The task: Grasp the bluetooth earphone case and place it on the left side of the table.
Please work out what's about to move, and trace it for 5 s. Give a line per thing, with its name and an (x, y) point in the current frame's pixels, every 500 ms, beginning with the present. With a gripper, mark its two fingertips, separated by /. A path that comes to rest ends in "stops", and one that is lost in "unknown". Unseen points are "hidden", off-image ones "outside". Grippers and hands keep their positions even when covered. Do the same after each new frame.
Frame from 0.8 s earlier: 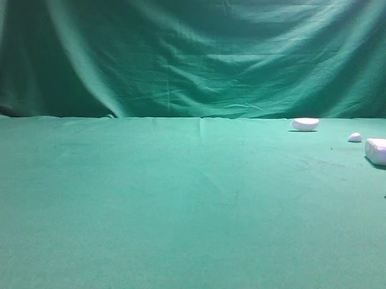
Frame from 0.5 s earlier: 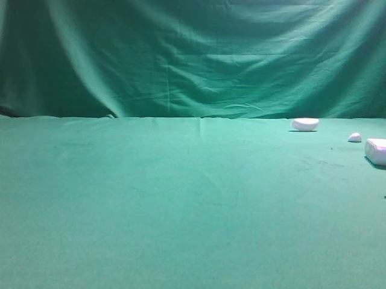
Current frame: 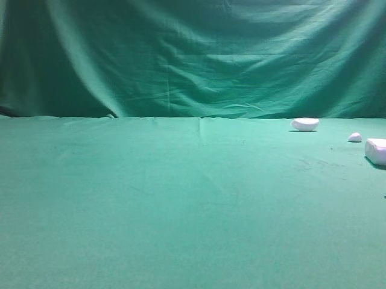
white earphone case: (380, 152) (380, 152) (380, 152) (380, 152) (380, 152) (381, 151) (384, 148) (225, 92) (75, 80) (32, 136) (25, 145)
black robot gripper: outside outside outside outside outside (362, 146)/(385, 146) (370, 153)/(385, 152) (208, 97)/(236, 97) (54, 84)/(96, 84) (9, 137)/(61, 135) (0, 137)/(63, 137)

